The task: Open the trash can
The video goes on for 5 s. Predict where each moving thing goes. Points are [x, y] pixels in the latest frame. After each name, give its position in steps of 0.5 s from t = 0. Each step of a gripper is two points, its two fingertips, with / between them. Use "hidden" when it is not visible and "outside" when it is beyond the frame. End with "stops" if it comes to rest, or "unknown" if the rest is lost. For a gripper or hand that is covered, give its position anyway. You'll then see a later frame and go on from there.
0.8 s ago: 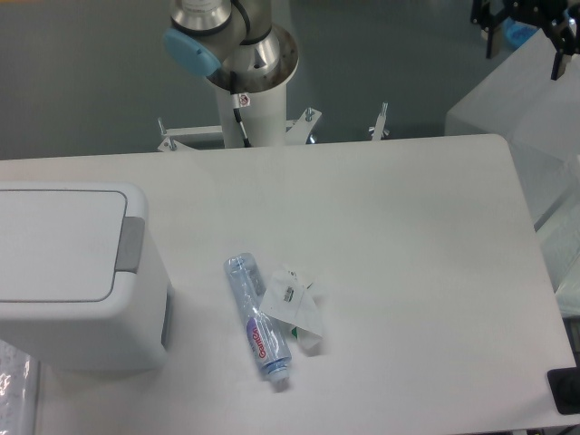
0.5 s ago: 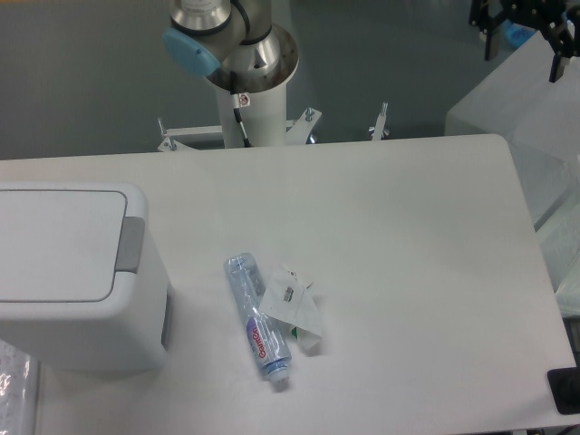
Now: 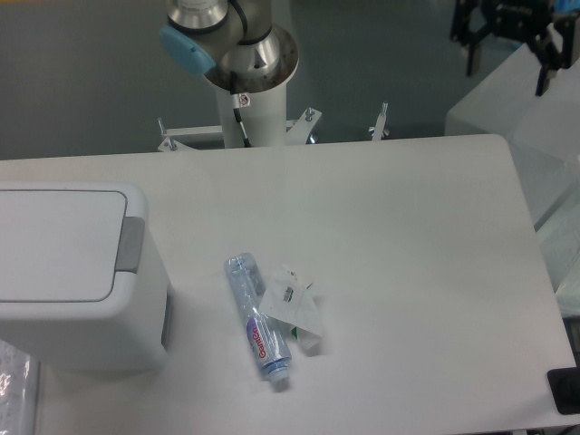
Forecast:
gripper: [547, 86]/[480, 69] [470, 143]/[399, 129] [392, 193]/[319, 188] [286, 233]/[215, 229] [236, 250]/[166, 249] [218, 251]/[149, 250] [217, 252]/[148, 252] [212, 256]/[143, 254] [207, 257]/[140, 256] [207, 258]/[140, 256] [211, 256]/[136, 253]

